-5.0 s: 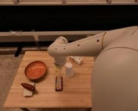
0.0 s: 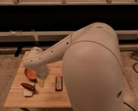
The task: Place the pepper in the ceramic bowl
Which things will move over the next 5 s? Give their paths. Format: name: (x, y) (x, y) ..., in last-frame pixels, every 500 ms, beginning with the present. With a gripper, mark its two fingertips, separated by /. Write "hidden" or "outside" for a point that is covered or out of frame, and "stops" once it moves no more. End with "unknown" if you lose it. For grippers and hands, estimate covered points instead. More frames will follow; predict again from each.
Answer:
robot's right gripper: (42, 86)/(48, 71) (42, 86)/(48, 71) (42, 86)/(48, 72) (41, 87)/(48, 72) (41, 87)/(48, 72) (40, 87)/(48, 72) (40, 87)/(47, 73) (39, 88)/(46, 73) (38, 88)/(46, 74) (38, 88)/(46, 74) (37, 89)/(45, 75)

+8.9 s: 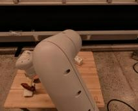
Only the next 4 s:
dark red pepper: (28, 87) (28, 87) (28, 87) (28, 87) (28, 87) (28, 86) (28, 84) (28, 82) (28, 79)
robot's right gripper: (30, 85)/(40, 72) (30, 85)/(39, 72) (30, 85)/(39, 73) (25, 91)/(35, 77) (26, 93)/(35, 81) (30, 89)/(33, 85) (30, 85)/(31, 84) (31, 83)/(32, 81) (29, 85)/(35, 75)

